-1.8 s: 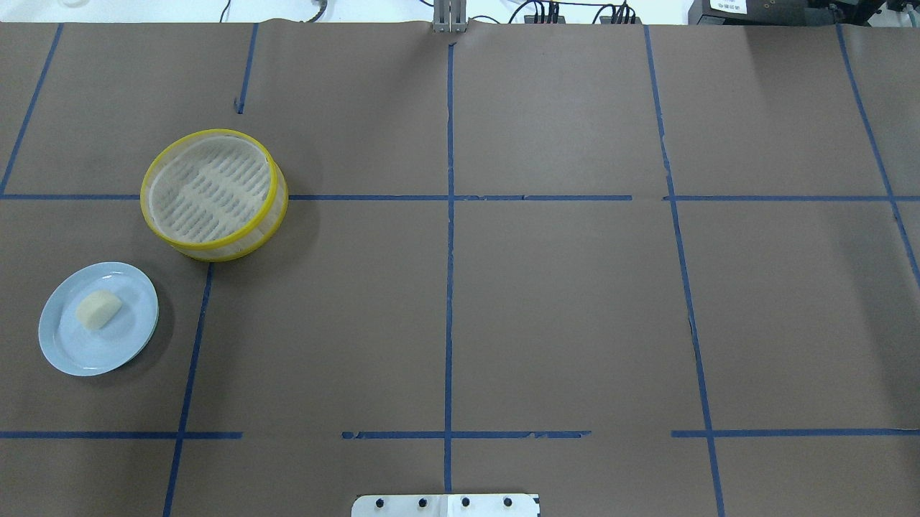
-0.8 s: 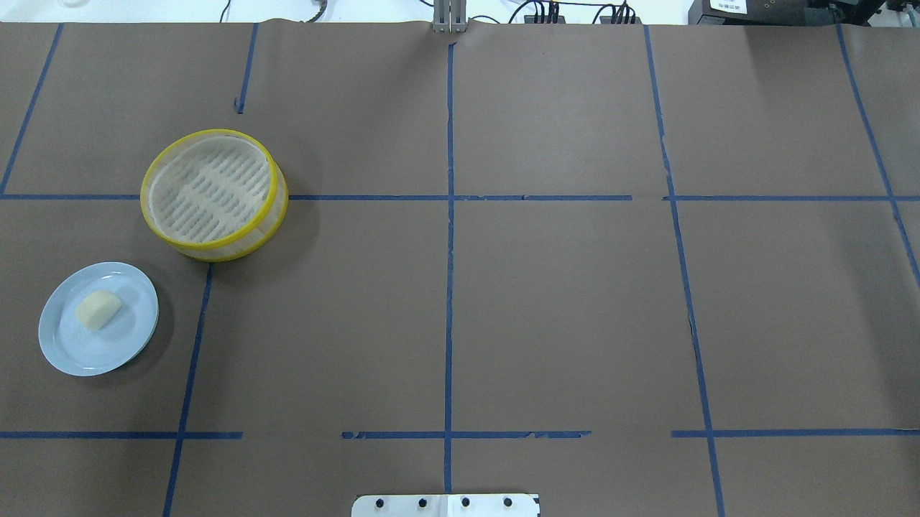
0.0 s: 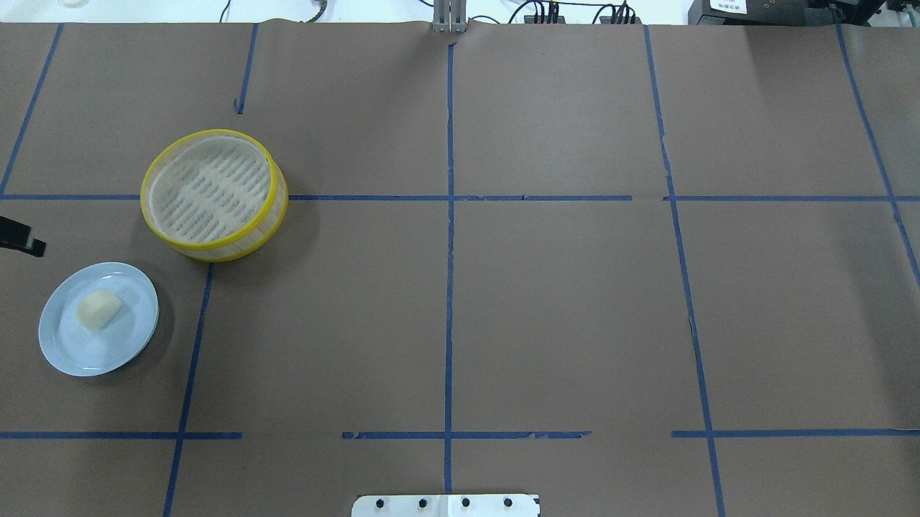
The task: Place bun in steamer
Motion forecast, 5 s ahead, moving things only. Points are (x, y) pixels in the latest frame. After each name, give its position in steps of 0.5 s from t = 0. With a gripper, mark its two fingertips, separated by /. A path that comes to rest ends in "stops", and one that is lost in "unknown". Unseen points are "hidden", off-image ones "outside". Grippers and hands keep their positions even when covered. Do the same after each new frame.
white bun: (98, 309) (98, 309) (98, 309) (98, 309) (98, 309) (98, 309) (98, 309) (98, 309) (97, 298) (95, 284) (106, 249)
robot's left gripper: outside/(33, 249) (80, 295)/(128, 308) (88, 290)/(136, 312) (75, 290)/(123, 314) (72, 293)/(118, 318) (79, 297)/(115, 318) (81, 299)/(113, 317) (83, 300)/(112, 316) (89, 302)/(111, 314) (96, 293)/(114, 303) (74, 244)/(92, 249)

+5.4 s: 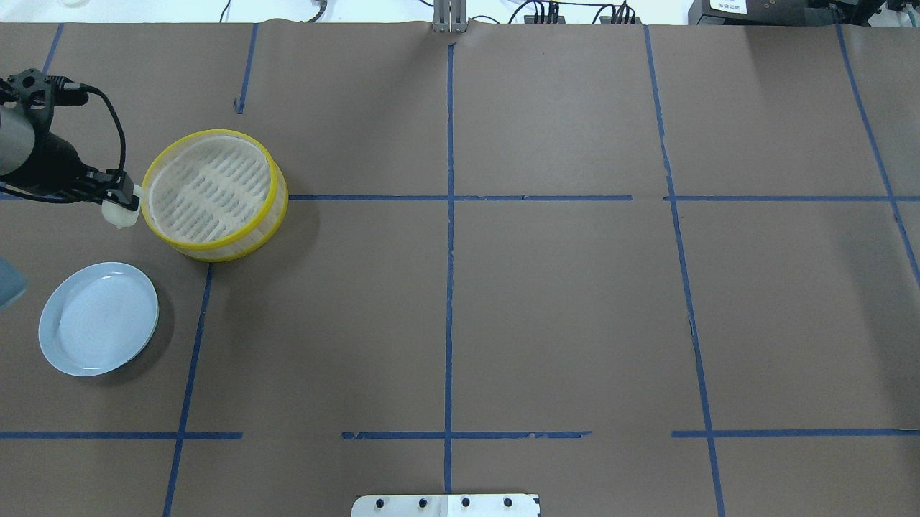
white bun: (121, 210) (168, 193) (202, 205) (209, 203) (212, 203) stops
robot's left gripper: (115, 204)/(134, 205) (167, 192)/(186, 189) (196, 208)/(216, 204) (201, 202)/(221, 198) (204, 205)/(226, 202) (202, 210)/(231, 207) (182, 191)/(236, 184) (52, 157)/(110, 158) outside outside outside

